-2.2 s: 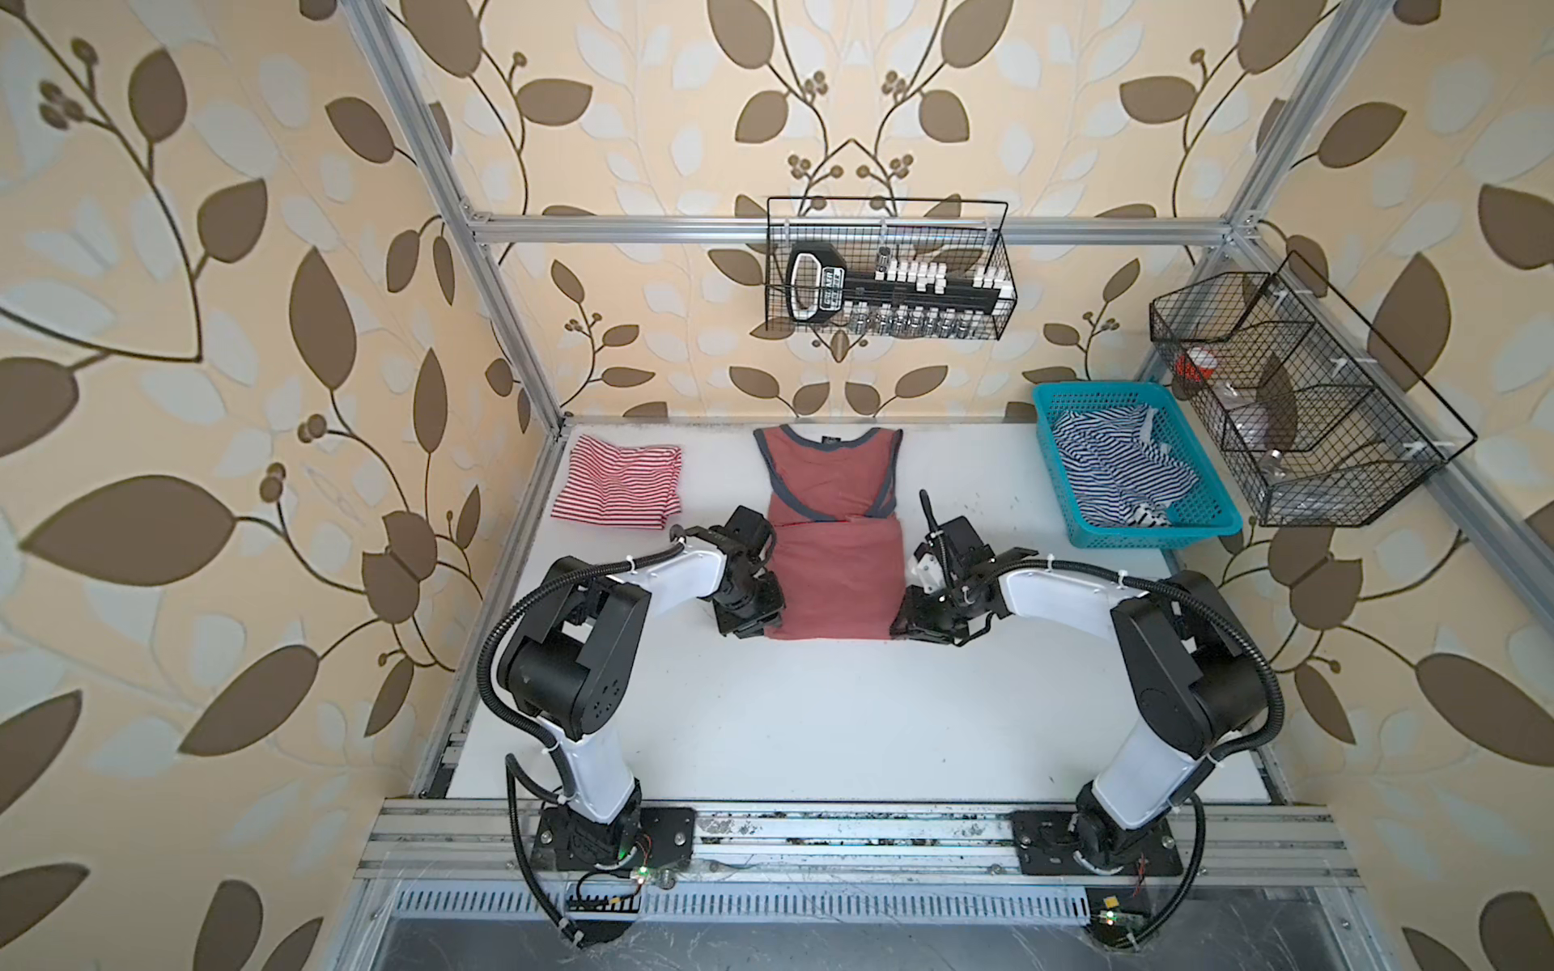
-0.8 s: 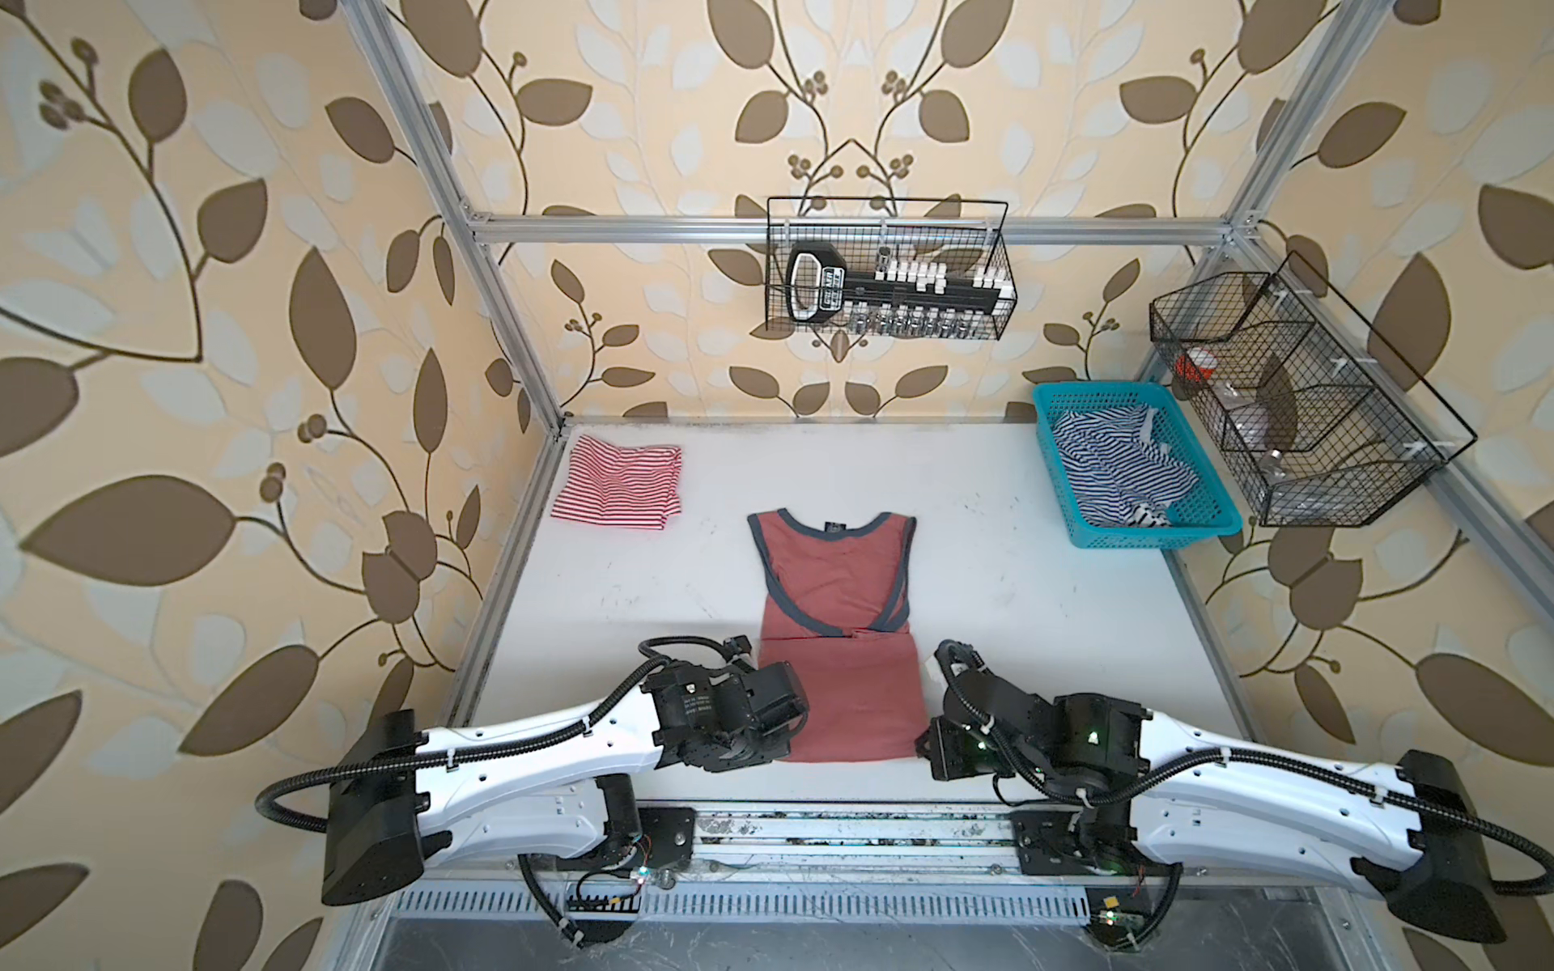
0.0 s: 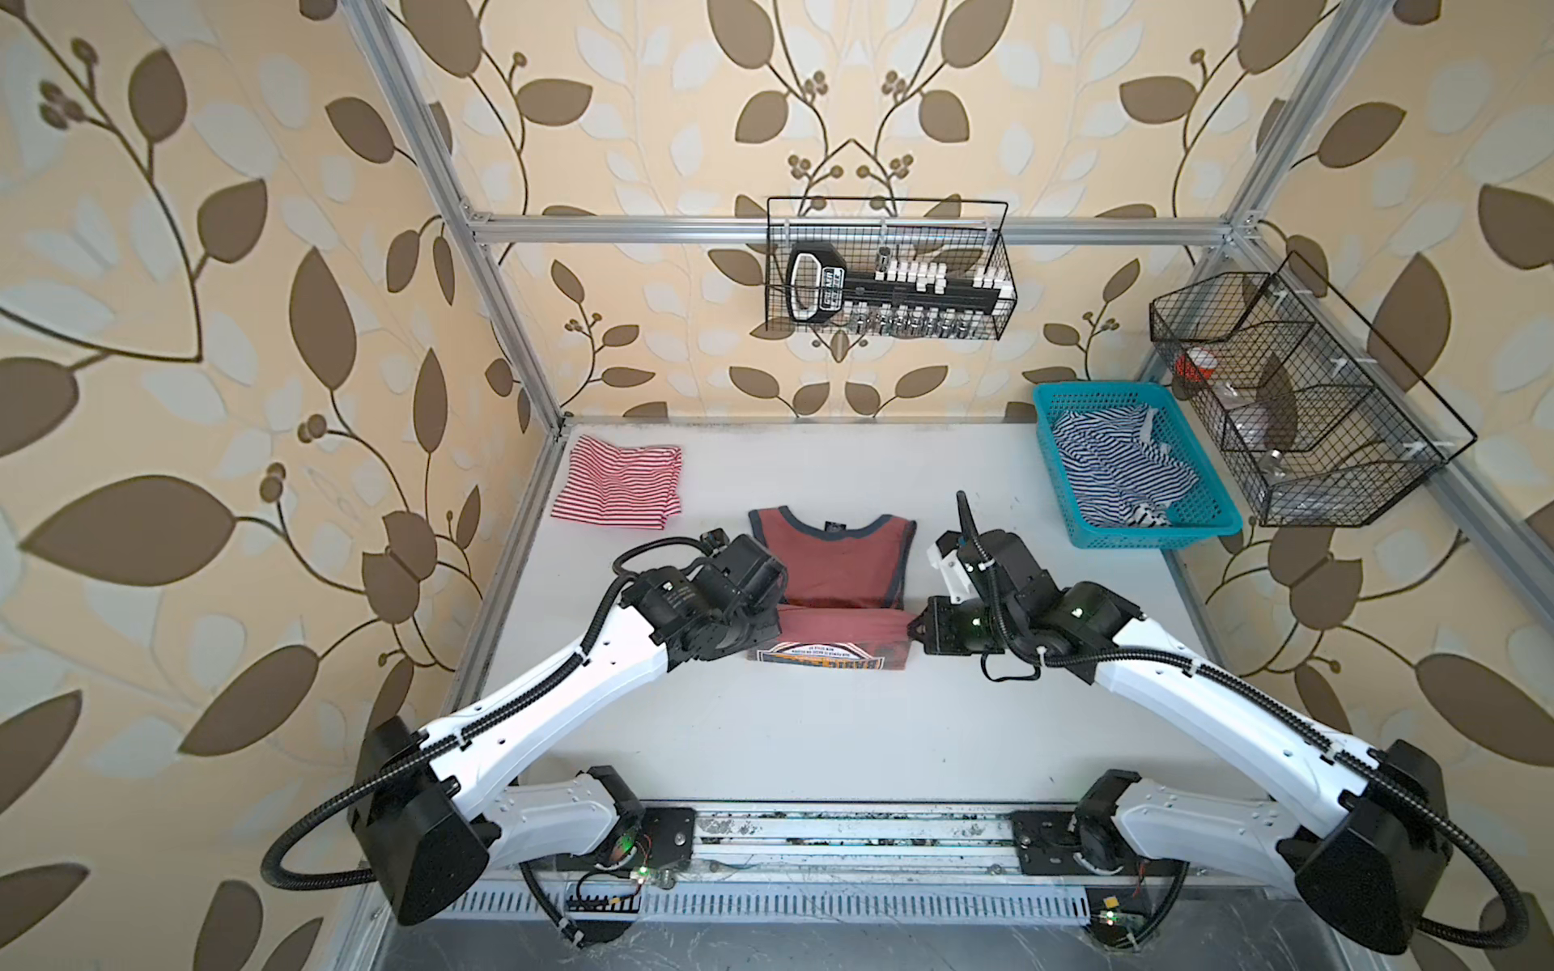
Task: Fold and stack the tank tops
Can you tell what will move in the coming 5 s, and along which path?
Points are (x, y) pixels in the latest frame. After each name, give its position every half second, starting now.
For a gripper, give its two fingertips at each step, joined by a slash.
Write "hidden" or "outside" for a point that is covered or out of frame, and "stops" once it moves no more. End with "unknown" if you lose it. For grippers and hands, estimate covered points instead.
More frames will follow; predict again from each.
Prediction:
red tank top with grey trim: (833, 590) (833, 586) (831, 580) (830, 578) (830, 578) (830, 578) (831, 578) (836, 580) (834, 573) (785, 524) (739, 502)
robot's left gripper: (752, 623)/(753, 622) (767, 563)/(768, 562) (773, 549)/(774, 548) (756, 512)/(772, 503) (740, 555)/(771, 541) (755, 573)/(787, 558) (775, 556)/(808, 542) (804, 565)/(830, 559) (812, 558)/(815, 557) (764, 475)/(767, 475) (719, 457)/(722, 457)
robot's right gripper: (911, 631)/(911, 631) (911, 575)/(911, 575) (899, 544)/(901, 545) (901, 514)/(912, 523) (896, 552)/(921, 561) (900, 575)/(926, 585) (876, 559)/(896, 569) (862, 555)/(880, 565) (893, 560)/(914, 574) (923, 539)/(944, 554) (917, 546)/(938, 562)

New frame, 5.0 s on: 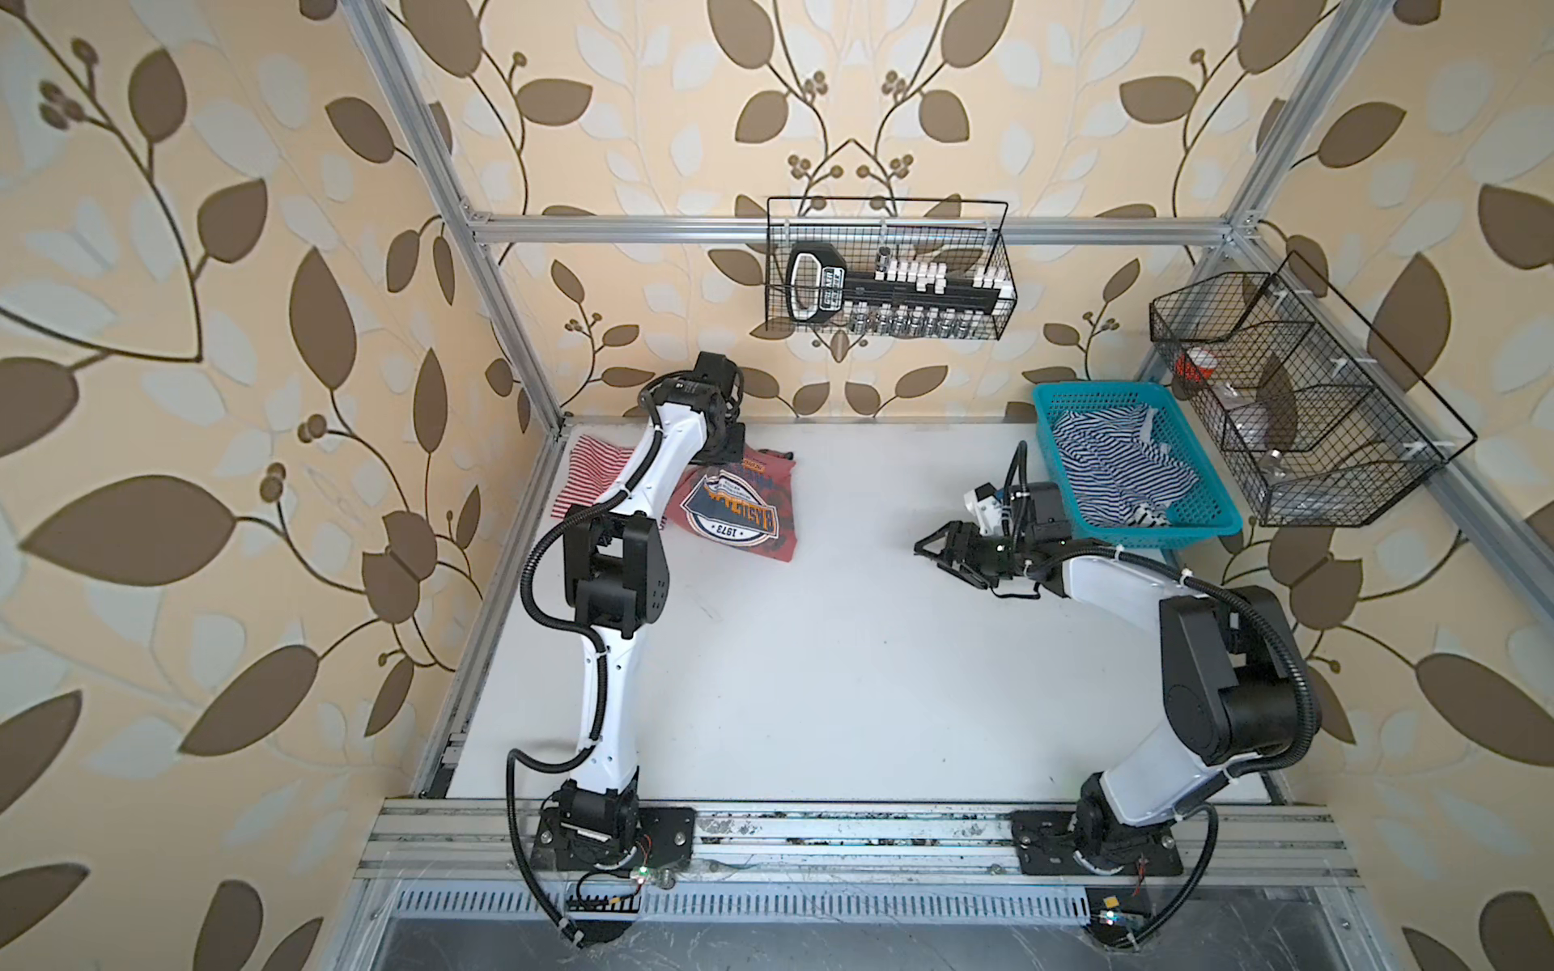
red tank top with grey trim: (736, 500) (703, 485) (670, 476) (645, 485) stops
robot's left gripper: (716, 456)/(720, 457) (678, 430)/(681, 430) (655, 430)/(658, 430) (623, 440)/(626, 440) (618, 455)/(620, 454) (569, 458)/(609, 443) (524, 420)/(579, 394) (556, 501)/(619, 475) (577, 590)/(637, 570) (606, 584)/(662, 572) (607, 579)/(664, 568)
robot's right gripper: (917, 547)/(937, 562) (908, 554)/(928, 569) (905, 559)/(925, 574) (899, 566)/(919, 581) (884, 567)/(904, 581) (876, 568)/(896, 582) (911, 531)/(936, 540) (992, 548)/(1042, 548) (1010, 584)/(1068, 588) (1007, 568)/(1065, 567) (1007, 565)/(1066, 564)

